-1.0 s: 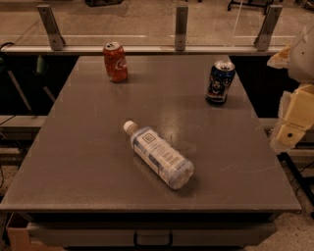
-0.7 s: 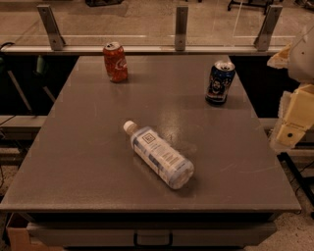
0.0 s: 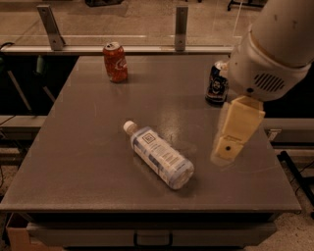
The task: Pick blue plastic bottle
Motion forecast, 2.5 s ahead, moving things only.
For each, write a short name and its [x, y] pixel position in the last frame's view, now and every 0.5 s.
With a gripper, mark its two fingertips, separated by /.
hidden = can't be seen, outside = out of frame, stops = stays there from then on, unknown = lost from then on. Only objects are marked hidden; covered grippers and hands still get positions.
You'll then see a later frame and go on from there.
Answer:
clear plastic bottle with blue and white label: [160, 155] [160, 155] [160, 155] [160, 154] [160, 153] [156, 136]
robot gripper: [221, 162]/[221, 74] [173, 170]/[187, 89] [152, 175]/[176, 110] [139, 176]/[167, 129] [144, 168]/[164, 143] [144, 148]/[160, 126]

